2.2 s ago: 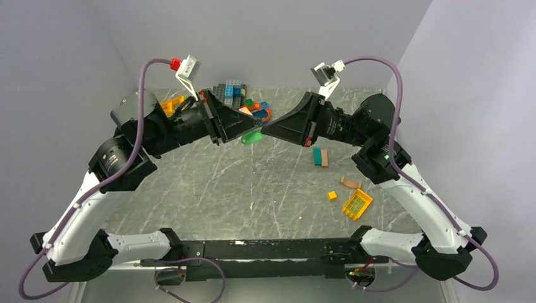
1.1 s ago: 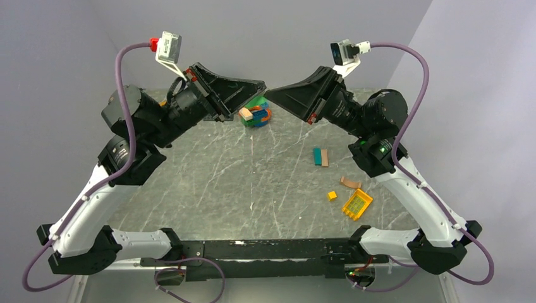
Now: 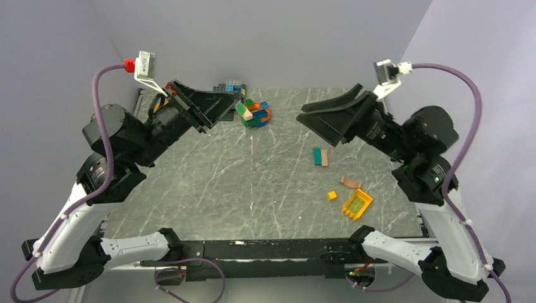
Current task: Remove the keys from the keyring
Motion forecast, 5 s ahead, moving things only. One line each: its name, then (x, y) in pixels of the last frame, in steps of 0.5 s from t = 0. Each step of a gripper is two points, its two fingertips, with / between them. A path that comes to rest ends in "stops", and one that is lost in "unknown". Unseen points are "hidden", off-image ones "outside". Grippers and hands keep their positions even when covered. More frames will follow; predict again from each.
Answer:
green key tag with keyring: (241, 108) (230, 120) (236, 121) (255, 123) (256, 125) (259, 130) (258, 130) (259, 129) (261, 117) (261, 109) (259, 101)
small silver key: (237, 97) (226, 109) (228, 110) (248, 113) (253, 116) (252, 118) (254, 117) (257, 114) (263, 102) (264, 92) (265, 85)
robot's left gripper: (239, 93)/(239, 93) (226, 104)/(226, 104) (226, 105)/(226, 105) (250, 109)/(250, 109) (254, 113)/(254, 113) (253, 115)/(253, 115) (256, 115)/(256, 115) (258, 112)/(258, 112) (264, 97)/(264, 97) (265, 88)/(265, 88) (266, 81)/(266, 81)
robot's right gripper: (296, 113)/(300, 105) (268, 107)/(273, 104) (257, 100)/(262, 101) (254, 110)/(259, 108) (255, 120)/(259, 117) (255, 122)/(258, 120) (255, 122)/(256, 122) (258, 120)/(258, 120) (263, 105)/(263, 105) (264, 97)/(264, 97) (265, 90)/(265, 90)

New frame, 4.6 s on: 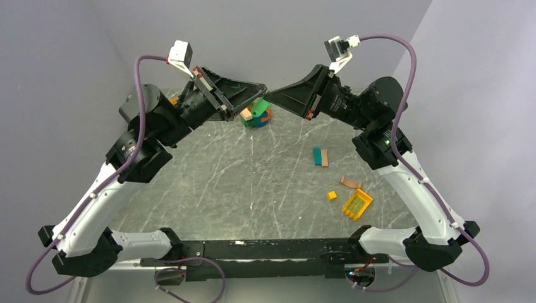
green key tag with keyring: (260, 106) (259, 100) (257, 95) (255, 94) (259, 100) (264, 112) (257, 125) (254, 126) (255, 131) (258, 131) (262, 135)
small silver key: (264, 90) (264, 84) (264, 79) (262, 78) (262, 85) (262, 98) (254, 108) (253, 115) (252, 116) (254, 117) (258, 117)
robot's left gripper: (265, 86)/(265, 86) (266, 79)/(266, 79) (266, 73)/(266, 73) (264, 71)/(264, 71) (263, 73)/(263, 73) (260, 95)/(260, 95) (254, 105)/(254, 105) (256, 113)/(256, 113) stops
robot's right gripper: (264, 95)/(264, 95) (266, 89)/(266, 88) (264, 84)/(264, 84) (260, 83)/(260, 83) (258, 86)/(257, 86) (261, 122)/(263, 107) (263, 130)/(271, 113) (253, 125)/(257, 115) (255, 122)/(256, 119) (258, 122)/(258, 122) (261, 121)/(261, 121)

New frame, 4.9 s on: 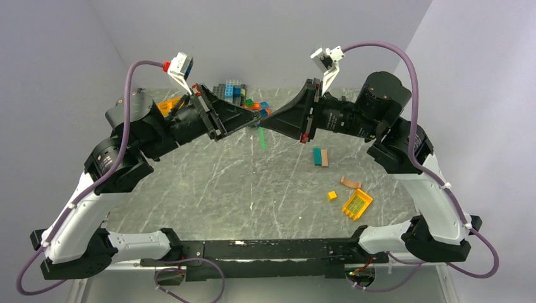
green key tag with keyring: (262, 136) (262, 128) (263, 133) (262, 132) (264, 131) (264, 130) (263, 138) (273, 141) (271, 145) (271, 145) (267, 131)
small silver key: (258, 117) (258, 114) (257, 115) (257, 114) (258, 113) (259, 113) (260, 121) (271, 129) (270, 126) (269, 125) (262, 113)
robot's left gripper: (260, 114)/(260, 114) (260, 112)/(261, 110) (259, 111)/(260, 109) (259, 111)/(259, 111) (261, 110)/(261, 110) (264, 109)/(264, 109) (263, 119)/(263, 119) (274, 124)/(274, 124) (272, 120)/(272, 120) (270, 123)/(270, 123) (265, 108)/(265, 108)
robot's right gripper: (261, 121)/(261, 121) (263, 119)/(263, 119) (263, 119)/(263, 119) (264, 120)/(264, 120) (264, 120)/(264, 119) (263, 121)/(263, 121) (258, 132)/(263, 126) (276, 140)/(285, 122) (287, 121)/(278, 108) (293, 125)/(279, 113) (287, 119)/(278, 109)

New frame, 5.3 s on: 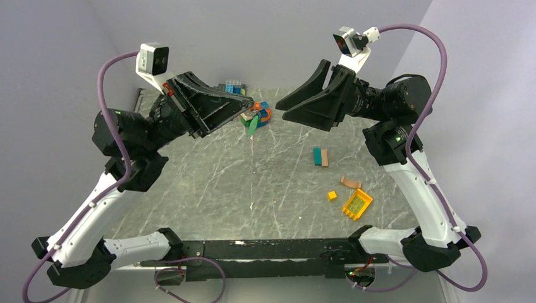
green key tag with keyring: (253, 124) (259, 126) (262, 135) (265, 137) (263, 138) (263, 138) (268, 139) (271, 131) (267, 119) (259, 114) (258, 112)
small silver key: (250, 105) (256, 106) (261, 114) (263, 119) (263, 120) (263, 120) (263, 117) (260, 111) (253, 104) (249, 98) (251, 96)
robot's left gripper: (251, 100)/(251, 100) (259, 100)/(259, 100) (261, 111)/(261, 111) (266, 115)/(266, 115) (267, 115)/(267, 115) (266, 114)/(266, 114) (266, 111)/(266, 111) (264, 109)/(264, 109) (253, 98)/(253, 98) (249, 92)/(249, 92) (251, 89)/(251, 89)
robot's right gripper: (284, 113)/(277, 103) (279, 109)/(275, 103) (278, 111)/(273, 107) (277, 117)/(271, 115) (273, 125)/(268, 122) (271, 125)/(266, 122) (267, 126)/(263, 124) (263, 122)/(262, 122) (257, 109)/(257, 109) (258, 102)/(258, 102) (261, 98)/(261, 98)

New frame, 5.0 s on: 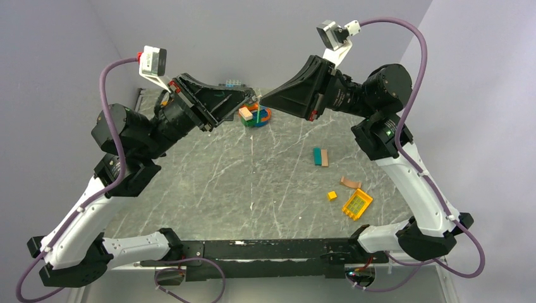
green key tag with keyring: (258, 111) (257, 104) (248, 108) (247, 113) (258, 120) (269, 127) (272, 134) (270, 125) (266, 114) (263, 111) (268, 105)
small silver key: (251, 95) (249, 94) (242, 96) (241, 100) (253, 104) (263, 108) (268, 113) (267, 104) (266, 91) (262, 88) (250, 91)
robot's left gripper: (251, 89)/(251, 89) (248, 87)/(248, 87) (244, 89)/(244, 89) (247, 96)/(247, 96) (259, 103)/(259, 103) (265, 104)/(265, 104) (271, 109)/(271, 109) (271, 102)/(271, 102) (267, 87)/(267, 87) (262, 84)/(262, 84) (256, 90)/(256, 90)
robot's right gripper: (261, 98)/(261, 98) (265, 105)/(259, 94) (267, 105)/(265, 91) (263, 115)/(265, 105) (263, 116)/(264, 109) (262, 117)/(262, 113) (265, 121)/(265, 121) (264, 114)/(264, 114) (263, 96)/(263, 96) (262, 92)/(262, 92) (259, 98)/(259, 98)

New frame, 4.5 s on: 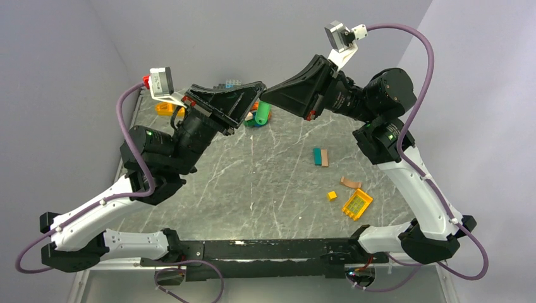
green key tag with keyring: (263, 111) (268, 105) (273, 98) (276, 105) (285, 124) (294, 144) (307, 157) (317, 164) (312, 167) (296, 181) (288, 188)
small silver key: (262, 88) (249, 91) (236, 94) (232, 108) (223, 137) (215, 165) (207, 177) (197, 184) (191, 190) stops
robot's left gripper: (262, 84)/(262, 84) (255, 91)/(255, 91) (230, 89)/(230, 89) (230, 101)/(230, 101) (215, 140)/(215, 140) (215, 170)/(215, 170) (208, 175)/(208, 175) (185, 171)/(210, 170) (187, 161)/(213, 158) (175, 177)/(201, 172) (171, 177)/(196, 174)
robot's right gripper: (262, 92)/(262, 92) (258, 98)/(258, 98) (278, 77)/(278, 77) (279, 90)/(279, 90) (293, 125)/(293, 125) (298, 135)/(298, 135) (306, 144)/(307, 144) (322, 149)/(322, 149) (314, 152)/(314, 152) (292, 172)/(293, 172) (285, 179)/(286, 179)

